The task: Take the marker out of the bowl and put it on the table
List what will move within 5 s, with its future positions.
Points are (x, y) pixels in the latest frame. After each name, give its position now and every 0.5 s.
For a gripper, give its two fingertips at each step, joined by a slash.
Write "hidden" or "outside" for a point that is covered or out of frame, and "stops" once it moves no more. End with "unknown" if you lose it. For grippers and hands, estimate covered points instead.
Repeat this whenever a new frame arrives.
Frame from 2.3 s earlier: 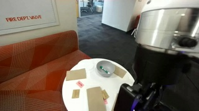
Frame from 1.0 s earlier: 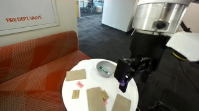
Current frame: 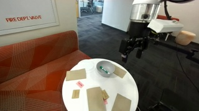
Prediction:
gripper: (136, 58)/(124, 62) (131, 50)/(121, 53) (124, 50)/(115, 53) (121, 50)/(112, 54) (119, 51)/(111, 55) (116, 56)/(108, 60) (113, 58)/(106, 62) (109, 61)/(103, 66) (107, 64)/(102, 69) (108, 66)/(102, 71) (107, 69)/(104, 72)

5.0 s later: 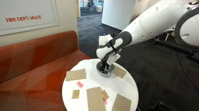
green marker: (105, 70) (105, 70) (105, 65) (113, 64) (120, 68) (124, 76) (123, 80) (121, 83) (120, 86) (122, 85) (123, 84)
gripper: (107, 69)/(104, 72) (106, 70)/(105, 71) (107, 65)/(106, 66) (114, 62)/(113, 63) (123, 68)/(122, 69) (125, 76)/(124, 78) (125, 80)/(123, 82) (123, 83)/(122, 84) (121, 85)/(119, 86) (122, 80)/(115, 84) (123, 74)/(115, 79)

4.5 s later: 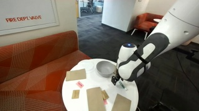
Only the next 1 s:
gripper: (122, 80)/(115, 84) (123, 74)/(115, 78) (128, 65)/(119, 69)

